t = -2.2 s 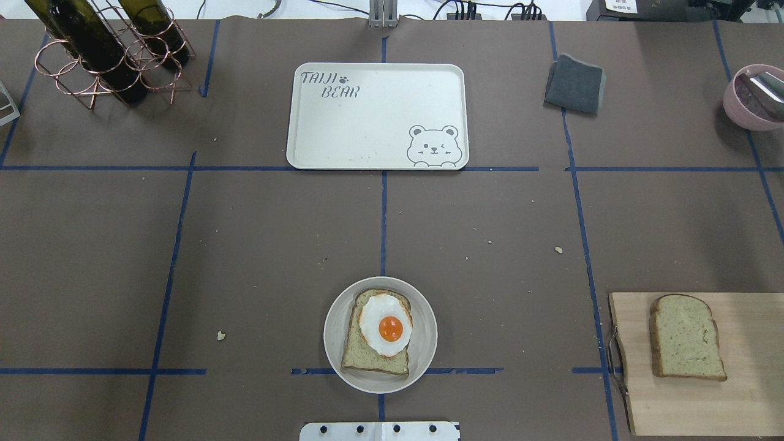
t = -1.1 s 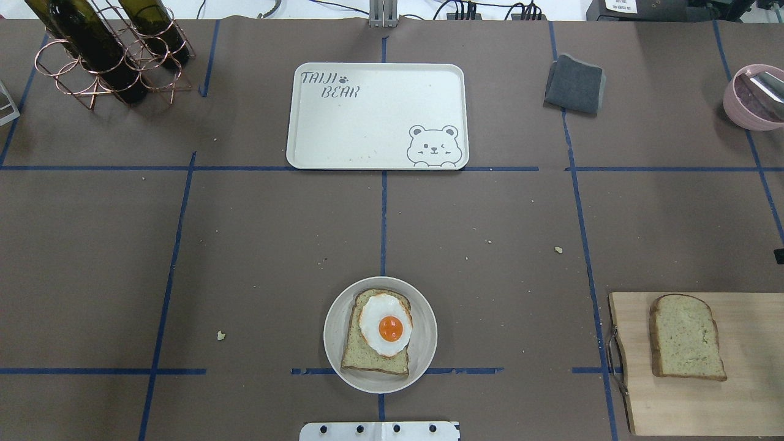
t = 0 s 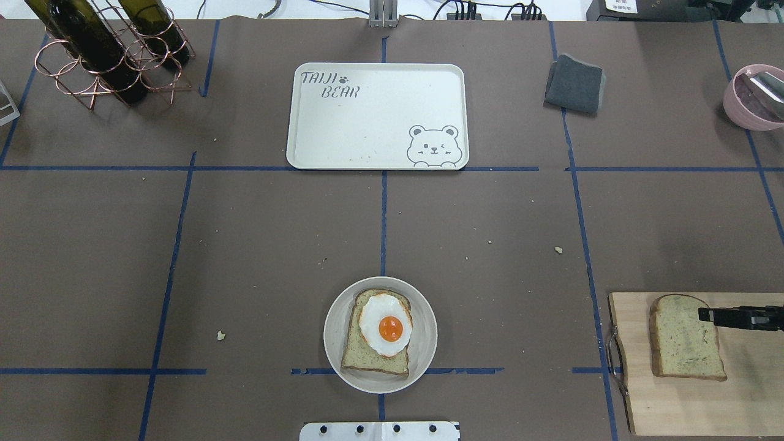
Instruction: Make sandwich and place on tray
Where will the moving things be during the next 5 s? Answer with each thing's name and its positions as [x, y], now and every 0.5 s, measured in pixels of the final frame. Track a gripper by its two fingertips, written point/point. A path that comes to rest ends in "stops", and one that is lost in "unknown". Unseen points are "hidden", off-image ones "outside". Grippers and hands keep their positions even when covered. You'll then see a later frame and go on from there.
plain bread slice: [687, 338] [687, 338] [679, 338] [665, 340] [647, 336] [583, 310] [474, 299] [392, 326] [375, 331] stops
robot's right gripper: [700, 314]/[733, 313] [691, 322]/[720, 321] [693, 323]/[704, 323] [692, 322]/[693, 322] [679, 320]/[680, 320] [621, 286]/[622, 286] [503, 271]/[504, 271] [417, 313]/[418, 313] [404, 316]/[405, 316] [411, 295]/[430, 297] [488, 218]/[529, 223]

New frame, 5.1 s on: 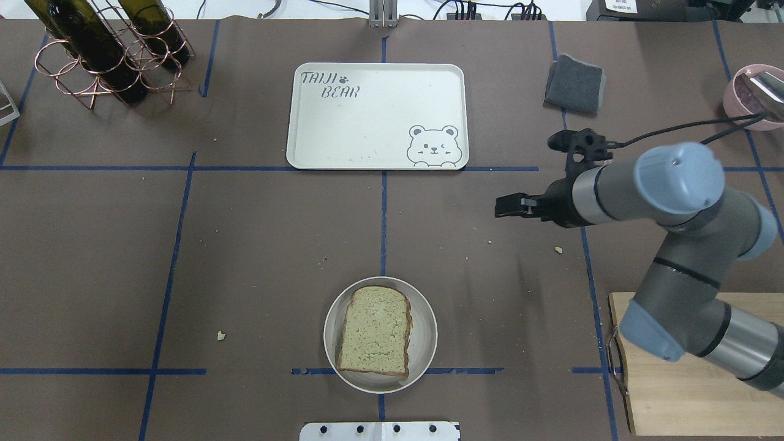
plain bread slice: [375, 331] [375, 331] [375, 331] [375, 331] [375, 331] [375, 331] [378, 328] [385, 321] [381, 284] [373, 215] [367, 119]
round white plate: [380, 334] [380, 334] [380, 334] [380, 334] [380, 334] [380, 334] [381, 333] [385, 329] [380, 295] [371, 227] [366, 130]
bread slice topped with egg: [376, 333] [376, 333] [376, 333] [376, 333] [376, 333] [376, 333] [379, 331] [385, 325] [382, 290] [374, 223] [369, 126]
robot's left gripper: outside outside [7, 128]/[41, 154] [187, 236]/[231, 242] [280, 303]/[312, 299] [305, 317]/[332, 314] [313, 323]/[334, 321] [330, 327]/[332, 327] [335, 317]/[336, 317] [310, 220]/[311, 220] [318, 117]/[320, 117]
robot's right gripper: [503, 211]/[545, 214] [675, 165]/[719, 159] outside outside outside outside outside stops

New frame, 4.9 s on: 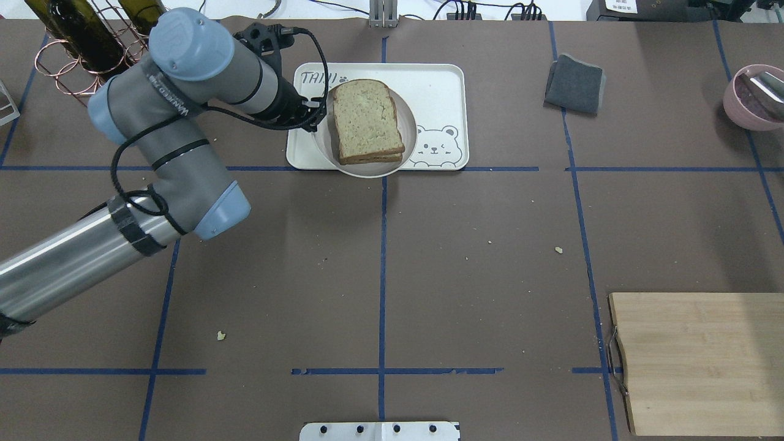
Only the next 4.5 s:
plain bread slice: [366, 120] [371, 112] [376, 105] stops
round white plate: [365, 131] [372, 124] [378, 117] stops
bread slice topped with egg: [368, 127] [374, 121] [379, 115] stops
robot's left gripper: [314, 128]/[315, 128] [335, 103]/[337, 103] [335, 105]/[344, 104] [298, 92]/[338, 92] [233, 104]/[278, 113] [112, 109]/[160, 131] outside outside outside outside

